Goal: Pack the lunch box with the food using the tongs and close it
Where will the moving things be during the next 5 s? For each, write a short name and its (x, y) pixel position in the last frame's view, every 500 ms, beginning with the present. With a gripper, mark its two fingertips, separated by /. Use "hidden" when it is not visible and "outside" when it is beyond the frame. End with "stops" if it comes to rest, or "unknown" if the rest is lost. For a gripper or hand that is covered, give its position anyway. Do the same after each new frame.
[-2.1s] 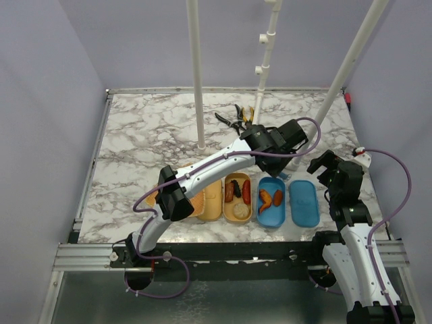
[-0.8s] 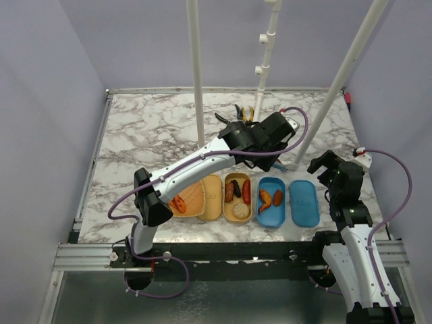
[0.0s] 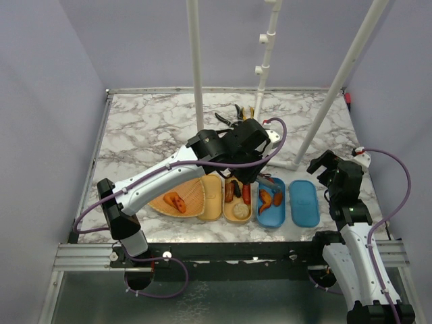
metal tongs: (261, 179) (262, 181) (264, 182) (264, 183) (263, 179) (258, 170) (236, 155) (209, 154) (205, 149) (194, 146) (186, 148)
small dark red sausage: (269, 180) (270, 182) (272, 185) stops
robot's left gripper: (249, 175)/(254, 181) (254, 176)/(259, 181) (254, 176)/(260, 181) (252, 173)/(260, 180) (252, 170)/(259, 176) (248, 160)/(254, 164) (215, 140)/(221, 143) (202, 145)/(207, 148) (201, 141)/(206, 143) (188, 141)/(192, 143) (179, 142)/(184, 143)

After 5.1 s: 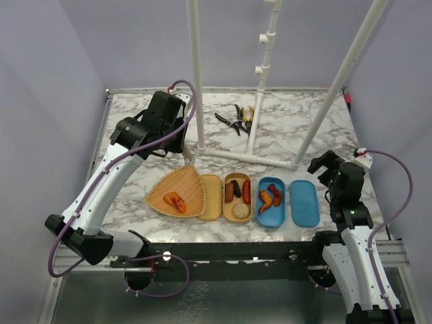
metal tongs: (185, 148) (183, 156) (184, 153) (184, 150) (182, 149) (182, 150) (181, 150) (181, 150) (180, 150) (176, 153) (170, 159)
woven triangular basket: (178, 192) (178, 192) (178, 192) (178, 192) (178, 192) (178, 192) (178, 189) (177, 181) (176, 172) stops
reddish-orange meat piece: (180, 204) (180, 204) (180, 204) (180, 204) (180, 204) (180, 204) (179, 201) (178, 192) (177, 183) (177, 180) (177, 180)
orange chicken wing: (171, 199) (171, 199) (171, 199) (171, 199) (171, 199) (171, 199) (171, 196) (170, 187) (169, 178) (169, 175) (169, 175)
robot's left gripper: (177, 144)/(183, 145) (175, 151)/(180, 152) (177, 146)/(182, 147) (175, 144)/(180, 145) (174, 144)/(179, 145) (173, 144)/(178, 146) (173, 144)/(178, 146) (173, 145)/(178, 147) (171, 149)/(176, 150) (171, 147)/(176, 148) (163, 154)/(169, 155)
robot's right gripper: (314, 159)/(334, 172) (290, 163)/(307, 166) (265, 178)/(275, 176) (220, 182)/(231, 178) (201, 192)/(212, 191) (198, 195)/(206, 195) (199, 195)/(201, 196) (200, 189)/(200, 189) (198, 175)/(198, 175) (194, 165)/(205, 170) (211, 153)/(224, 156)

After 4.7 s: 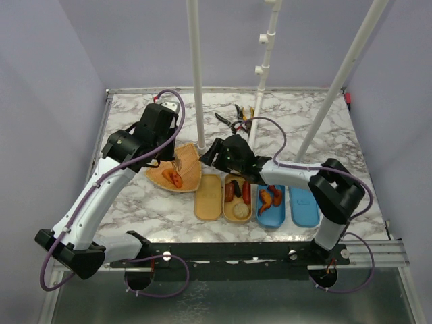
metal tongs: (173, 155) (167, 162) (165, 164) (169, 164) (170, 165) (171, 166) (173, 164) (176, 160) (207, 169) (240, 178) (265, 186)
reddish-orange meat piece: (177, 180) (177, 180) (177, 180) (177, 180) (178, 180) (178, 179) (178, 177) (183, 174) (211, 188) (243, 200) (267, 208)
robot's left gripper: (166, 151)/(171, 152) (160, 159)/(166, 160) (159, 161)/(165, 161) (160, 158)/(168, 158) (161, 162)/(168, 161) (163, 160)/(170, 159) (166, 156)/(171, 156) (168, 149)/(173, 149) (194, 151)/(198, 152) (238, 161)/(242, 163) (262, 175)/(266, 177)
robot's right gripper: (200, 160)/(212, 164) (231, 150)/(246, 152) (257, 157)/(276, 158) (259, 163)/(277, 163) (258, 162)/(277, 163) (258, 163)/(276, 164) (259, 163)/(277, 164) (261, 163)/(279, 165) (291, 154)/(309, 160) (298, 156)/(315, 164) (302, 154)/(319, 163)

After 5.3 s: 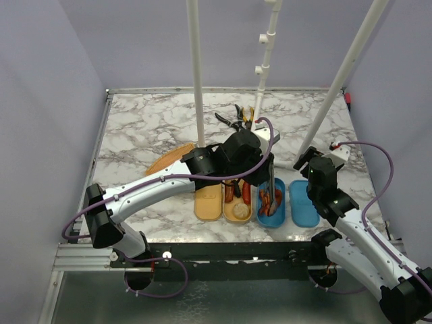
metal tongs: (269, 188) (275, 195) (274, 192) (251, 164) (214, 157) (174, 155) (168, 156) (167, 158) (166, 161) (167, 161) (170, 157)
robot's left gripper: (266, 176)/(270, 178) (268, 180)/(274, 184) (268, 177)/(273, 181) (243, 153)/(249, 156) (199, 136)/(205, 138) (169, 142)/(175, 142) (162, 142)/(169, 142) (161, 145)/(168, 145) (160, 147)/(168, 147) (161, 146)/(167, 146) (164, 145)/(170, 146)

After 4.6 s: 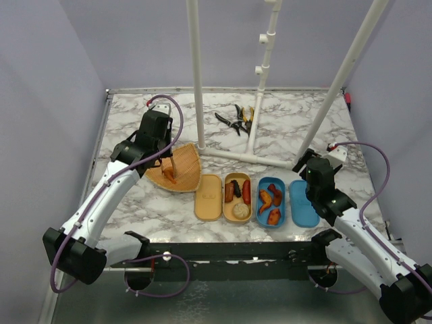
metal tongs: (167, 161) (170, 156) (181, 154) (192, 153) hidden (169, 149) (168, 148) (167, 148) (167, 148) (164, 147) (154, 132)
orange chicken wing: (169, 175) (173, 171) (179, 172) (184, 173) stops
robot's left gripper: (161, 146)/(167, 147) (164, 145)/(169, 146) (165, 137)/(171, 138) (178, 135)/(183, 137) (183, 143)/(193, 147) (166, 141)/(180, 140) (151, 142)/(165, 134) (146, 132)/(160, 124) (145, 139)/(158, 132) (150, 138)/(156, 134) (139, 112)/(146, 108)

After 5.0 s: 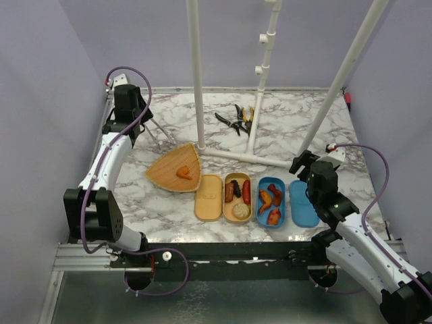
metal tongs: (154, 131) (162, 144) (170, 156) (175, 157) (178, 157) (178, 157) (177, 158) (177, 159) (178, 159) (178, 159) (175, 162)
robot's left gripper: (139, 113)/(147, 109) (148, 114)/(156, 114) (160, 134)/(168, 135) (170, 136)/(179, 137) (168, 137)/(178, 138) (170, 139)/(180, 140) (170, 141)/(181, 143) (171, 141)/(182, 143) (174, 141)/(182, 143) (172, 141)/(181, 143) (171, 142)/(178, 143)

